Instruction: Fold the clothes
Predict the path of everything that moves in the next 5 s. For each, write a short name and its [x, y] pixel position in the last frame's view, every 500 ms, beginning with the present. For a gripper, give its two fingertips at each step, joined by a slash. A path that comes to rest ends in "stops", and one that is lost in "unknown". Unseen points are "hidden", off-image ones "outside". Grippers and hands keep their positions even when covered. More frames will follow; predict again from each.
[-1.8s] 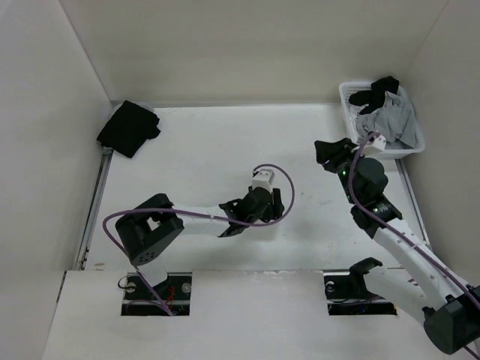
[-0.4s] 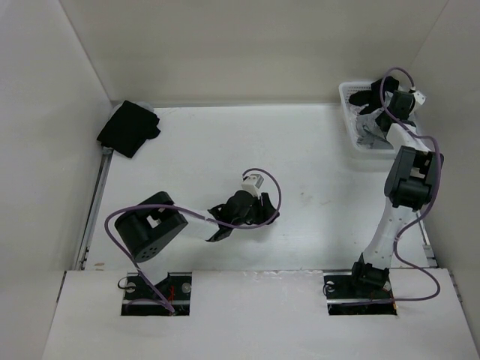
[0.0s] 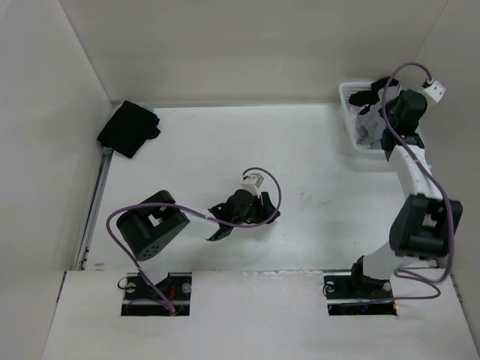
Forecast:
grey tank top: [383, 120] [311, 140] [247, 194] [248, 175] [251, 164] [251, 164] [251, 164] [261, 166] [268, 168] [268, 159] [250, 189]
robot's left gripper: [270, 211]/[279, 212] [227, 181]/[234, 178] [190, 179]/[197, 173] [196, 195]/[204, 190] [187, 196]/[194, 189] [182, 192]/[187, 184] [182, 192]/[187, 184] [193, 200]/[200, 192] [218, 211]/[230, 206] [243, 207]/[247, 206] [227, 118]/[230, 117]
robot's right gripper: [390, 101]/[390, 101] [355, 78]/[355, 78] [263, 117]/[263, 117] [270, 142]/[270, 142] [225, 224]/[230, 219] [217, 220]/[223, 213] [223, 217]/[224, 217] [259, 172]/[259, 172] [305, 173]/[305, 173] [309, 171]/[309, 171] [318, 120]/[318, 120]

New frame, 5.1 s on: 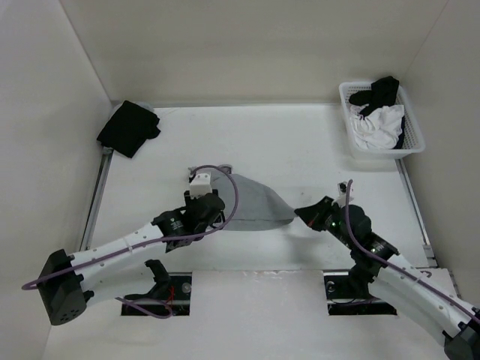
grey tank top: [244, 202] [240, 202] [240, 202] [240, 202] [240, 202] [240, 202] [240, 202] [244, 193] [264, 158] [239, 175] [243, 145]
robot's left gripper: [203, 206]/[216, 206] [198, 212]/[208, 209] [204, 205]/[208, 204] [201, 210]/[207, 208] [201, 213]/[207, 211] [202, 216]/[205, 215] [203, 215]/[206, 214] [205, 183]/[207, 182] [124, 113]/[126, 113] [147, 92]/[149, 90] [165, 67]/[166, 66]
robot's right gripper: [295, 209]/[295, 209] [297, 210]/[297, 210] [296, 208]/[296, 208] [295, 207]/[295, 207] [295, 207]/[295, 207] [295, 207]/[295, 207] [295, 207]/[295, 207] [301, 187]/[301, 187] [401, 119]/[401, 119] [348, 97]/[348, 97] [303, 51]/[303, 51]

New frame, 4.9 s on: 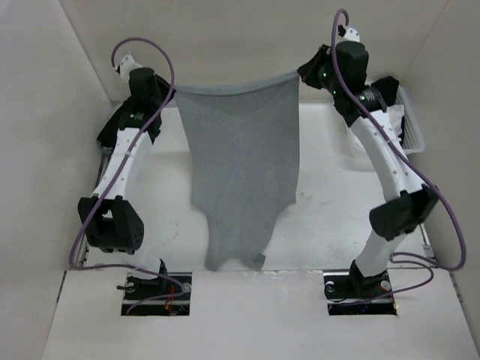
grey tank top: [241, 165] [251, 64] [256, 149] [255, 161] [254, 173] [257, 164] [258, 160] [258, 160] [258, 160] [257, 161] [241, 196]
robot's left gripper: [168, 85]/[170, 84] [141, 31]/[143, 29] [182, 178]/[184, 177] [182, 208]/[184, 207] [199, 130]/[201, 128] [204, 142]/[210, 138] [197, 184]/[203, 178] [201, 178]/[205, 174] [202, 177]/[204, 175] [199, 174]/[200, 172] [155, 148]/[156, 147]
robot's right gripper: [300, 67]/[300, 67] [338, 26]/[338, 26] [310, 193]/[310, 193] [292, 249]/[292, 249] [316, 154]/[316, 154] [304, 135]/[309, 139] [300, 192]/[301, 193] [301, 199]/[307, 203] [300, 197]/[300, 197] [302, 190]/[302, 190] [321, 180]/[321, 180]

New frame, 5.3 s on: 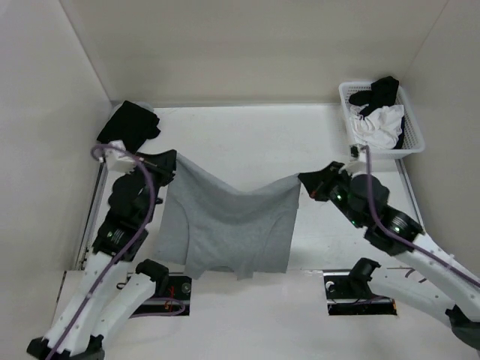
grey tank top: [229, 223] [243, 188] [243, 193] [243, 199] [245, 205] [245, 205] [263, 202] [270, 202] [263, 204] stops
robot's left gripper: [173, 151]/[174, 149] [188, 151]/[190, 150] [185, 168]/[187, 166] [182, 186]/[183, 185] [177, 204]/[181, 199] [202, 193]/[206, 190] [221, 192]/[225, 190] [224, 186]/[228, 184] [206, 183]/[210, 180] [235, 197]/[240, 195] [249, 211]/[254, 210]
robot's right gripper: [300, 173]/[300, 173] [296, 151]/[296, 151] [302, 167]/[302, 167] [301, 203]/[301, 203] [300, 212]/[309, 217] [292, 210]/[295, 213] [307, 196]/[307, 196] [276, 184]/[276, 184] [232, 212]/[242, 210] [278, 210]/[278, 210] [256, 195]/[256, 195]

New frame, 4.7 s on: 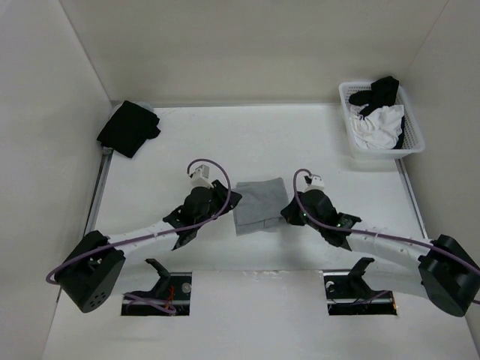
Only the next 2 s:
robot's left gripper: [236, 197]/[240, 195] [249, 214]/[254, 212] [243, 217]/[248, 216] [218, 203]/[228, 199] [191, 208]/[204, 203]
robot's right gripper: [280, 211]/[280, 211] [255, 196]/[255, 196] [253, 186]/[253, 186] [257, 163]/[260, 166] [306, 169]/[314, 173]

